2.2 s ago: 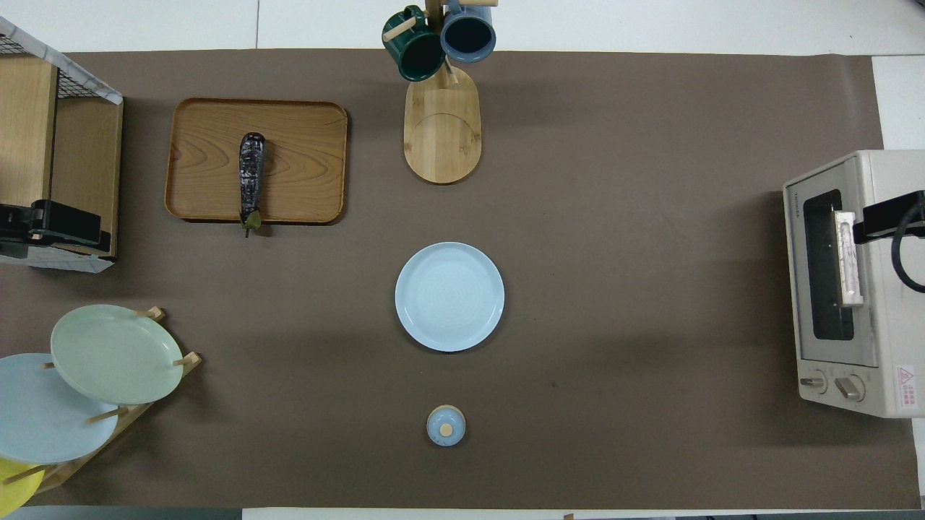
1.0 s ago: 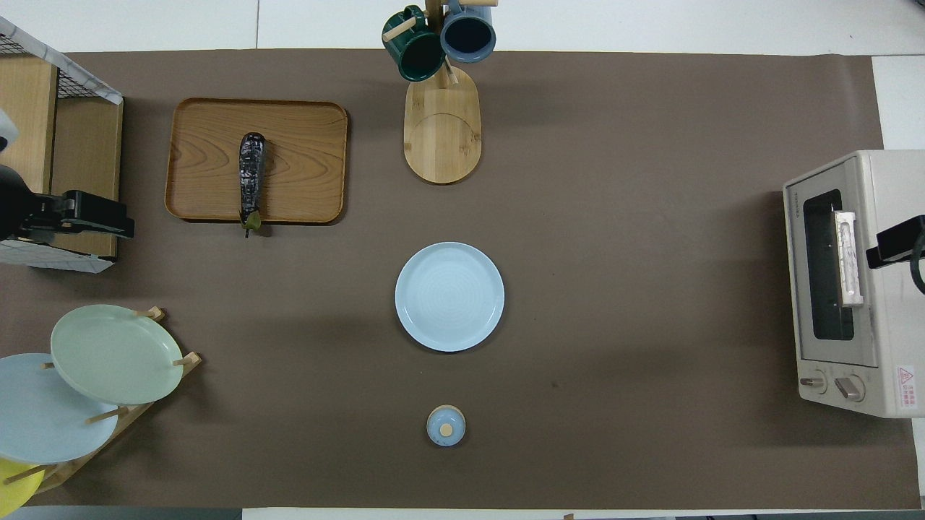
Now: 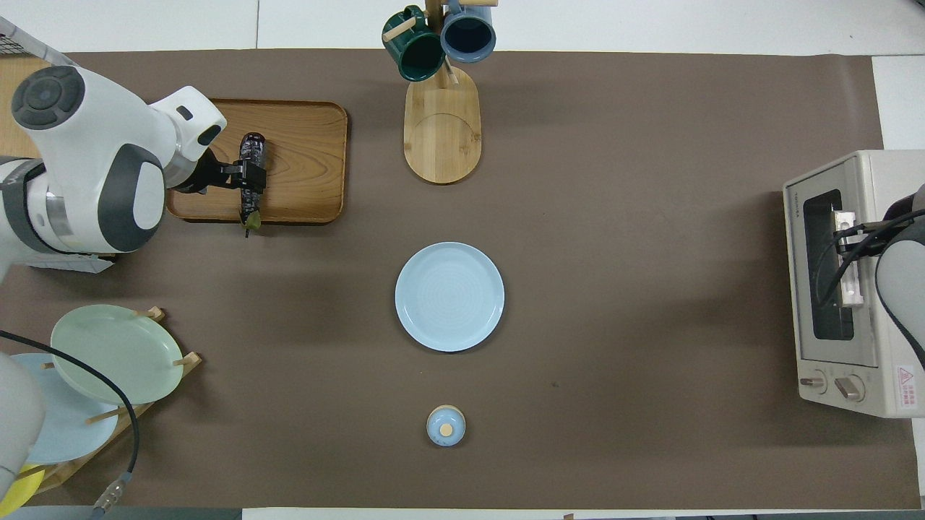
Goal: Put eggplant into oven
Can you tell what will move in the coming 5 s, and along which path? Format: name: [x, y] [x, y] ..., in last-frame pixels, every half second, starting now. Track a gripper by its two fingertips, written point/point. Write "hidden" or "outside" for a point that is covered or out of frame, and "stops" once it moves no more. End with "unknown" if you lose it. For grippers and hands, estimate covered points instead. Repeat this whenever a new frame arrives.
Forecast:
dark purple eggplant: [252, 181] [252, 181] [252, 181] [254, 177] [291, 194] [396, 266] [455, 321] stops
oven door with glass window: [831, 263] [823, 263] [793, 265] [763, 269] [749, 272] stops
robot's left gripper: [260, 184]/[208, 185] [266, 182]/[218, 182] [269, 186]/[224, 185] [255, 184]/[240, 183] [290, 193]/[273, 194] [408, 266]/[390, 269] [461, 323]/[444, 327] [466, 323]/[442, 328] [433, 273]/[380, 284] [312, 213]/[256, 221] [223, 196]/[164, 201]
robot's right gripper: [847, 255]/[846, 255] [830, 258]/[829, 258] [756, 260]/[755, 260] [713, 263]/[713, 263] [688, 260]/[687, 260] [677, 251]/[663, 253] [680, 246]/[624, 260] [620, 257]/[562, 262] [550, 261]/[490, 261] [493, 273]/[434, 272] [414, 280]/[357, 278]

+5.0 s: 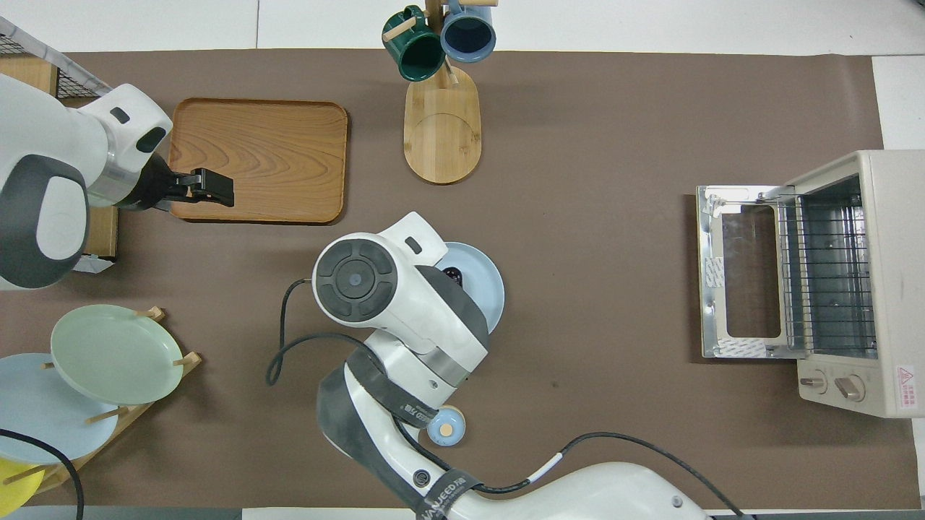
dark purple eggplant: [454, 316] [454, 316] [454, 316] [454, 316] [456, 309] [461, 299] [492, 295] [543, 283] hidden hidden hidden
light blue plate: [449, 296] [449, 296] [449, 296] [449, 296] [449, 291] [452, 285] [482, 281] [566, 270] [698, 274] [763, 269] hidden
robot's left gripper: [227, 197]/[168, 201] [165, 214]/[94, 217] [136, 251]/[59, 254] [133, 245]/[55, 248] [133, 241]/[55, 240] [126, 240]/[48, 240] [115, 239]/[37, 241] [114, 239]/[35, 241] stops
robot's right gripper: [421, 281]/[364, 278] [361, 300]/[305, 302] [383, 294]/[341, 299] [401, 292]/[367, 295] [413, 284]/[385, 285] [398, 284]/[396, 284] [421, 280]/[419, 280] [507, 261]/[506, 261] [636, 278]/[634, 278] [717, 267]/[715, 267] [746, 267]/[744, 268]

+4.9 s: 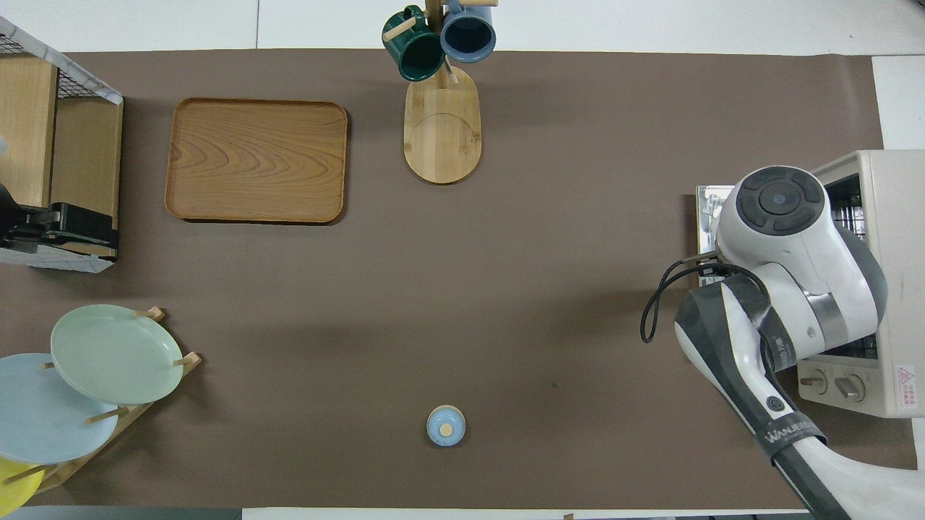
light blue plate: hidden hidden hidden hidden [834, 260] [834, 260] hidden hidden [869, 260] stops
oven door with glass window: [749, 272] [749, 272] [749, 272] [749, 272] [749, 272] [749, 272] [775, 268] [814, 264] [827, 263] stops
robot's right gripper: [741, 267]/[739, 267] [770, 269]/[766, 270] [786, 265]/[741, 274] [692, 258]/[676, 260] [685, 266]/[685, 266] [691, 267]/[691, 267] [746, 252]/[746, 252] [823, 248]/[822, 248] [877, 260]/[849, 267] outside/[866, 257] [908, 245]/[834, 253]

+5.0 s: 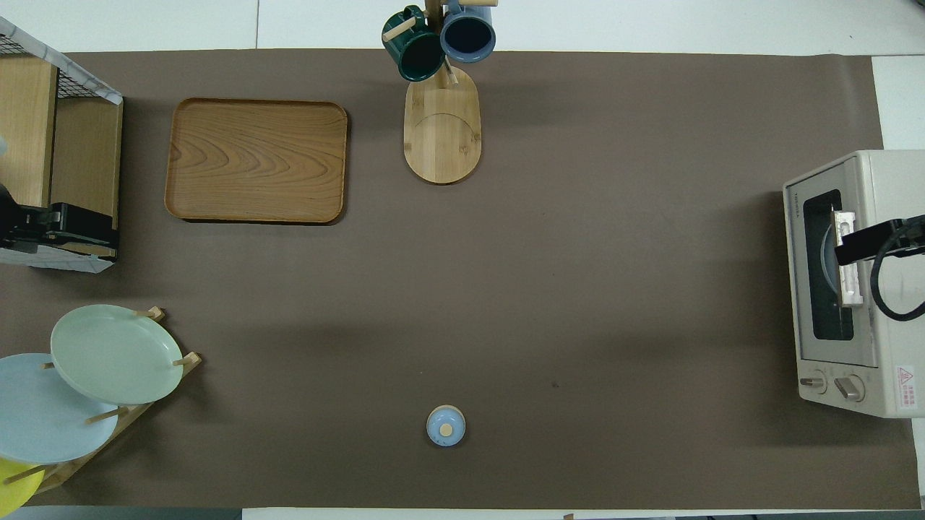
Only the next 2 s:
robot's right gripper: [910, 246]/[836, 254] [912, 234]/[836, 241] [913, 227]/[835, 231] [918, 224]/[840, 227] [921, 223]/[842, 227]

